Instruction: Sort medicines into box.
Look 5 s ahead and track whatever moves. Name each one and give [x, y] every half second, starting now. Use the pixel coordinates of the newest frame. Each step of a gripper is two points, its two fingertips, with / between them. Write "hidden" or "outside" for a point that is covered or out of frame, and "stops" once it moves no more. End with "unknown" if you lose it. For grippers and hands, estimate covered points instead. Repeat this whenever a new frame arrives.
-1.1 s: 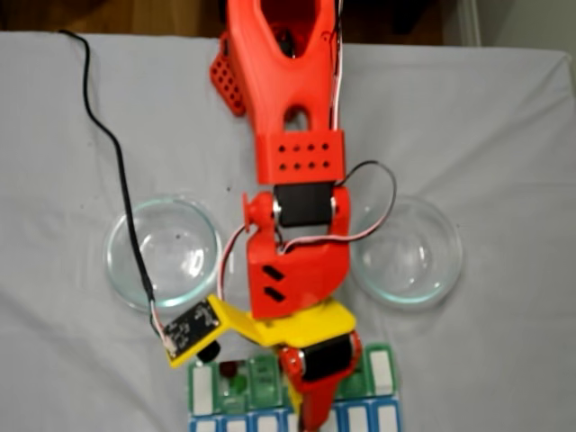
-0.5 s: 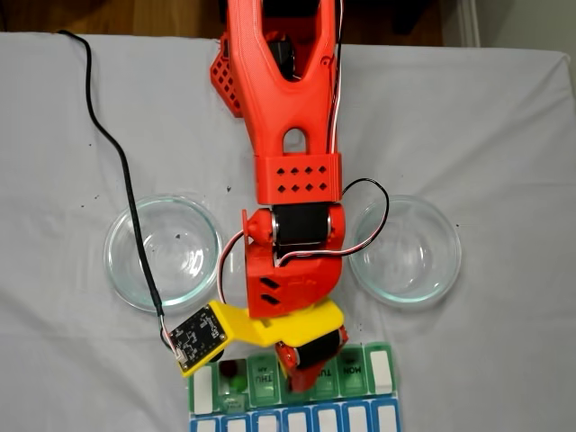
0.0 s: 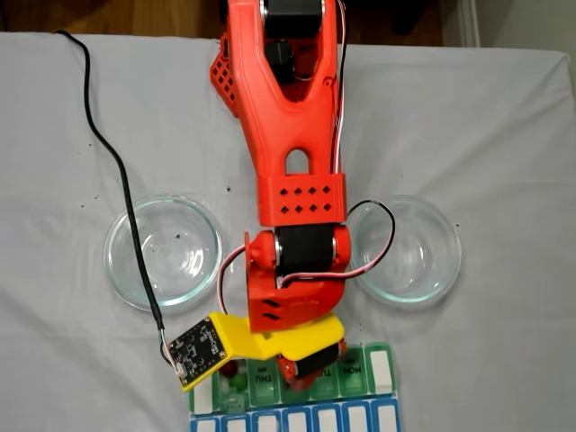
green FRI pillbox lid: [235, 405] [235, 405] [235, 405] [235, 405] [235, 405] [235, 405] [235, 400] [234, 393] [234, 387] [233, 382] [233, 381]
gripper: [292, 377]/[292, 377] [289, 355]/[289, 355] [289, 357]/[289, 358] [285, 375]/[285, 375] [231, 411]/[231, 411] [230, 427]/[230, 427] [233, 405]/[233, 405] [236, 393]/[236, 393] [229, 372]/[229, 372] [232, 365]/[232, 365] [232, 362]/[232, 362]

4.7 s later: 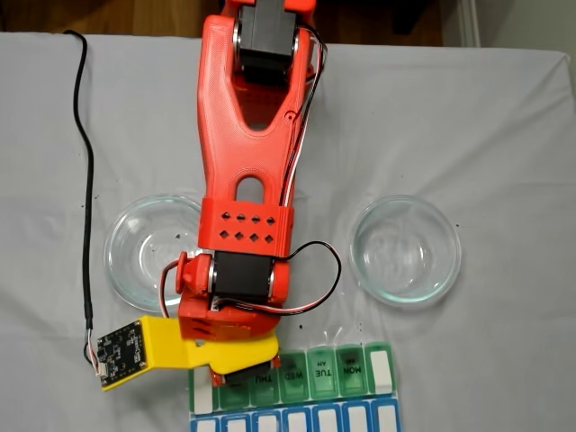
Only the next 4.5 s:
gripper: [232, 362]/[232, 362] [230, 363]/[230, 363] [230, 362]/[230, 362] [236, 336]/[236, 336] [282, 237]/[282, 237] [284, 186]/[287, 188] [274, 170]/[280, 169] stops

